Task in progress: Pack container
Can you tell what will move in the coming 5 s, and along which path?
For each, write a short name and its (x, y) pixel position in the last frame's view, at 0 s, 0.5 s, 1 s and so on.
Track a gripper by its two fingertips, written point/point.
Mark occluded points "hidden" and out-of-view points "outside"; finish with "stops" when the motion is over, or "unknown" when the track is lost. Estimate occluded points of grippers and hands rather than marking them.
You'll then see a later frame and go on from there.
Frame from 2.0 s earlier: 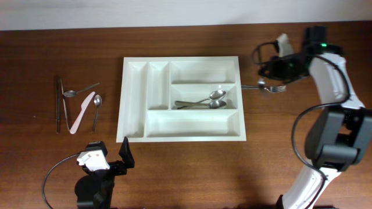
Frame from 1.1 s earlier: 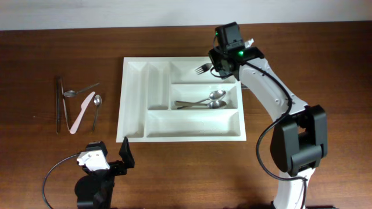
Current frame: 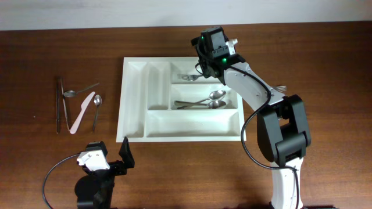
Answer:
robot's right gripper: (196, 41)/(205, 63) (231, 60)/(254, 73) (256, 75)/(275, 92) (262, 69)/(264, 89) (264, 79)/(263, 97) (271, 84)/(270, 102) (269, 74)/(271, 91) (262, 80)/(272, 97) (258, 88)/(266, 105) (260, 77)/(263, 98) (260, 87)/(263, 108)

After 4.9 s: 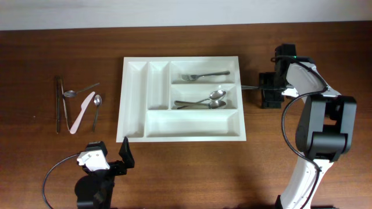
metal fork: (264, 88) (264, 90) (264, 93) (265, 95) (266, 98) (266, 100) (266, 99) (280, 91) (282, 62) (247, 50) (217, 62)
robot's right gripper: (260, 87)/(263, 108) (257, 79)/(261, 100) (255, 89)/(259, 110) (255, 94)/(260, 114) (265, 97)/(268, 107) (268, 99)/(269, 102) (271, 98)/(272, 98) (283, 92)/(283, 92) (291, 55)/(291, 55) (247, 45)/(247, 46) (212, 60)/(212, 60)

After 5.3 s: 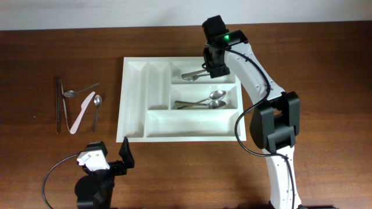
robot's left gripper: (96, 144)/(124, 139) (96, 144)/(124, 139) (96, 144)/(125, 139) (96, 144)/(124, 139) (94, 137)/(124, 134) (75, 119)/(111, 114) (120, 113)/(147, 112) (83, 120)/(107, 103) (28, 108)/(57, 94) (49, 117)/(76, 108) (49, 120)/(71, 111)
robot's right gripper: (211, 68)/(211, 68) (207, 51)/(213, 65) (264, 42)/(286, 54) (300, 60)/(329, 69) stops

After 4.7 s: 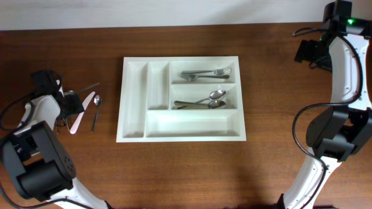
metal tongs: (61, 105) (61, 104) (62, 103) (54, 87) (76, 64) (163, 96) (189, 124) (189, 127) (189, 129) stops
robot's left gripper: (47, 117)/(74, 108) (57, 117)/(72, 110) (70, 112)/(71, 112) (55, 92)/(56, 91) (82, 75)/(83, 75) (164, 101)/(164, 102) (175, 129)/(175, 130) (177, 129)/(177, 130) (177, 126)/(178, 136) (177, 126)/(177, 136) (179, 118)/(179, 128)

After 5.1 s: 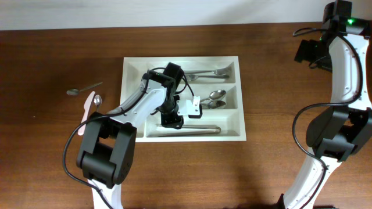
small metal spoon: (96, 111) (96, 111) (96, 111) (96, 111) (96, 110) (95, 109) (95, 107) (99, 94) (103, 81) (120, 84) (137, 91)
robot's left gripper: (178, 118)/(179, 127) (182, 82)/(184, 92) (105, 62)/(116, 66) (92, 83)/(102, 82) (93, 100)/(103, 99) (97, 100)/(97, 100) (97, 100)/(97, 100) (93, 88)/(93, 88) (97, 85)/(97, 85) (129, 72)/(129, 72) (127, 72)/(137, 71)

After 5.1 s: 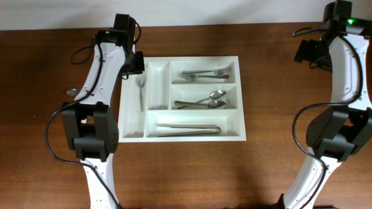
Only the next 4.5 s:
pink plastic knife: (86, 113) (86, 113) (86, 113) (86, 113) (87, 113) (89, 113) (126, 83) (156, 63) (156, 79) (157, 86)
robot's left gripper: (127, 72)/(137, 71) (86, 88)/(97, 86) (85, 95)/(95, 95) (81, 112)/(90, 110) (84, 114)/(93, 112) (88, 113)/(90, 113) (101, 72)/(103, 71) (158, 57)/(159, 57) (155, 78)/(157, 78) (150, 76)/(161, 76)

